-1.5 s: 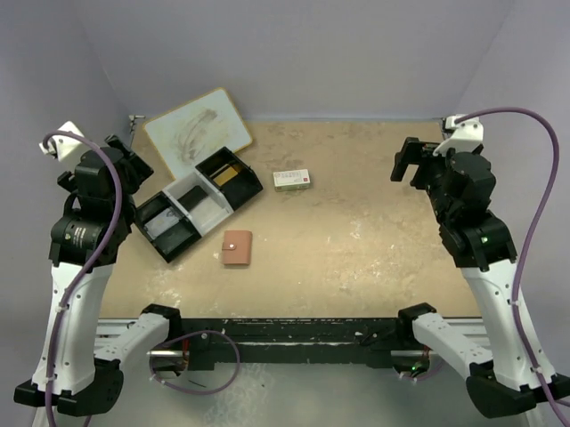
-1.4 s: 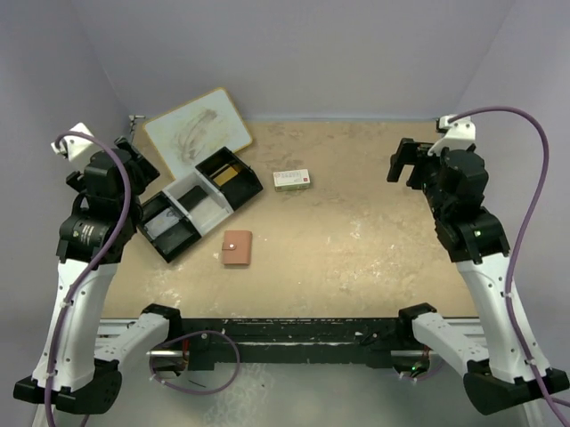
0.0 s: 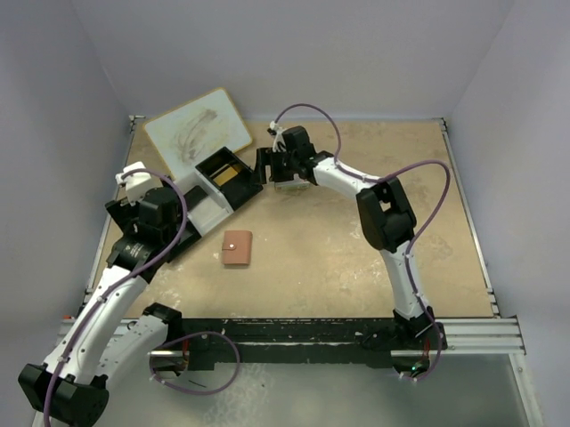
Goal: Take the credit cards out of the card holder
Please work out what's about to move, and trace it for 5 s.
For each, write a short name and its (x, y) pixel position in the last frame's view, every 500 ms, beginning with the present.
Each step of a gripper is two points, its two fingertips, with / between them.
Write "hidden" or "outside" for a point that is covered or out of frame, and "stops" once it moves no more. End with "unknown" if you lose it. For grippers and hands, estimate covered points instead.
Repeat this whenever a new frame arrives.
black and white three-compartment tray: (198, 204) (200, 203) (201, 203) (202, 203) (202, 203) (203, 203) (213, 203) (245, 202) (275, 199) (288, 197) (292, 197)
small white box: (291, 180) (316, 169) (341, 158) (351, 154) stops
robot's left gripper: (128, 212)/(164, 195) (128, 213)/(164, 196) (128, 217)/(162, 200) (108, 222)/(141, 198) (110, 222)/(142, 198) (108, 222)/(141, 198) (108, 223)/(140, 199) (107, 223)/(140, 199) (125, 217)/(159, 198) (190, 243)/(217, 230) (216, 251)/(238, 242)
robot's right gripper: (253, 181)/(270, 179) (286, 175)/(306, 173) (278, 160)/(297, 153) (227, 182)/(241, 171) (216, 188)/(226, 179) (218, 188)/(225, 183) (234, 190)/(239, 187) (263, 197)/(268, 195) (302, 196)/(307, 196) (307, 198)/(317, 198) (301, 187)/(322, 183)

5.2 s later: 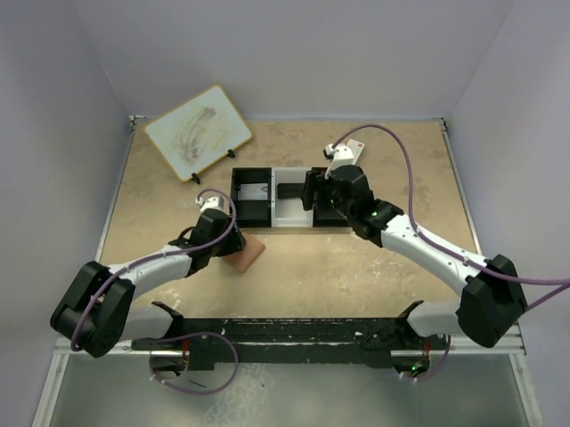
brown leather card holder: (244, 253) (280, 269) (300, 278) stops
robot's left gripper: (233, 246)/(246, 243) (281, 261)/(290, 264) (269, 255)/(291, 254) (277, 279)/(286, 278) (295, 253)/(307, 252) (266, 242)/(285, 239) (252, 257)/(270, 251) (244, 261)/(267, 254) (243, 261)/(266, 254) (264, 263)/(287, 261) (280, 265)/(300, 264)
robot's right gripper: (301, 194)/(323, 190) (315, 245)/(331, 244) (313, 265)/(323, 263) (313, 277)/(316, 277) (302, 298)/(307, 298) (304, 266)/(312, 265) (308, 270)/(316, 267) (301, 271)/(311, 268) (301, 274)/(311, 270) (302, 274)/(309, 272) (301, 272)/(306, 271)

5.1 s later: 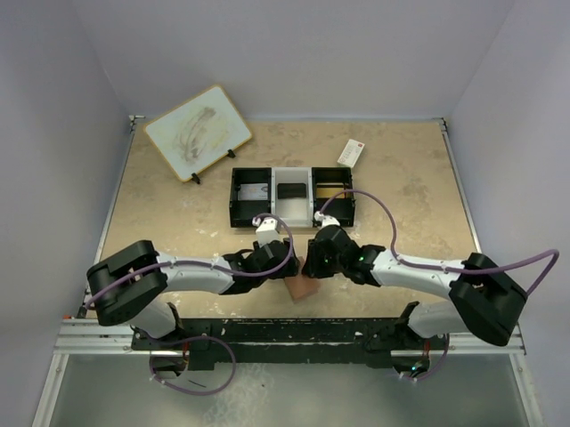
brown leather card holder: (300, 279) (302, 280) (303, 280) (303, 280) (303, 280) (302, 279) (301, 278) (289, 280) (281, 282) (288, 279) (295, 276)
robot's left gripper: (282, 264)/(299, 263) (282, 267)/(294, 267) (279, 266)/(292, 267) (279, 266)/(292, 267) (278, 266)/(291, 267) (277, 266)/(291, 267) (271, 257)/(292, 258) (249, 250)/(276, 241) (238, 246)/(262, 231) (259, 256)/(284, 247) (279, 265)/(301, 259)
robot's right gripper: (303, 271)/(308, 270) (313, 267)/(313, 267) (316, 258)/(320, 257) (311, 259)/(324, 256) (308, 271)/(322, 267) (315, 266)/(319, 265) (315, 264)/(315, 264) (291, 255)/(291, 255) (294, 246)/(294, 246) (323, 274)/(323, 274) (328, 278)/(328, 278)

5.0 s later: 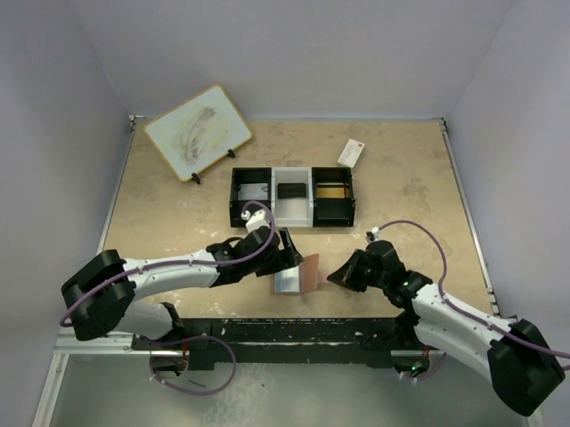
robot's left gripper: (279, 265)/(302, 259) (284, 269)/(304, 264) (286, 269)/(307, 266) (291, 269)/(311, 268) (286, 267)/(305, 267) (277, 264)/(299, 263) (283, 268)/(303, 267) (283, 271)/(302, 271) (280, 271)/(301, 270) (286, 273)/(304, 273) (301, 277)/(316, 277)
robot's right gripper: (329, 278)/(329, 278) (330, 271)/(330, 271) (327, 269)/(331, 271) (320, 252)/(322, 252) (315, 262)/(315, 262) (317, 270)/(317, 270) stops

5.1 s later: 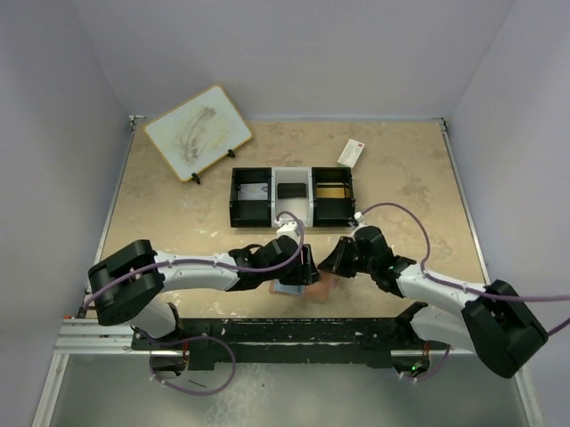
robot's left gripper: (306, 278)/(320, 278) (313, 286)/(327, 287) (308, 283)/(323, 285) (284, 273)/(304, 274) (282, 277)/(302, 278) (282, 278)/(301, 279) (281, 277)/(300, 278) (290, 274)/(308, 276) (312, 282)/(316, 283) (310, 283)/(314, 283) (293, 268)/(306, 269)

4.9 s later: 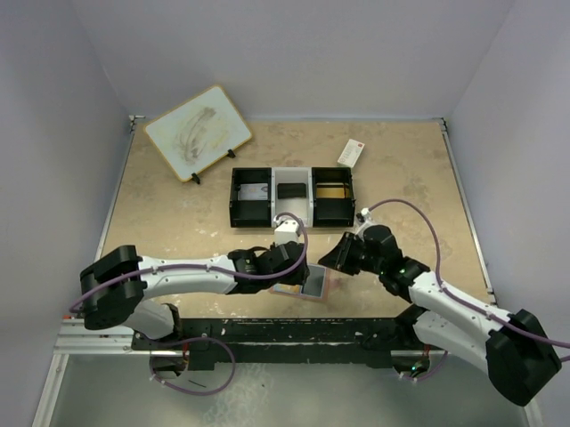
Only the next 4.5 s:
robot's left gripper: (297, 270)/(308, 271) (296, 246)/(313, 250) (295, 251)/(311, 257) (288, 261)/(303, 267) (277, 268)/(292, 271) (270, 267)/(285, 269) (271, 268)/(284, 267) (282, 281)/(290, 280) stops
robot's right gripper: (319, 262)/(321, 262) (308, 286)/(313, 287) (308, 305)/(314, 306) (313, 277)/(319, 280) (312, 272)/(319, 274) (312, 282)/(318, 284) (299, 272)/(304, 273) (297, 278)/(301, 278) stops

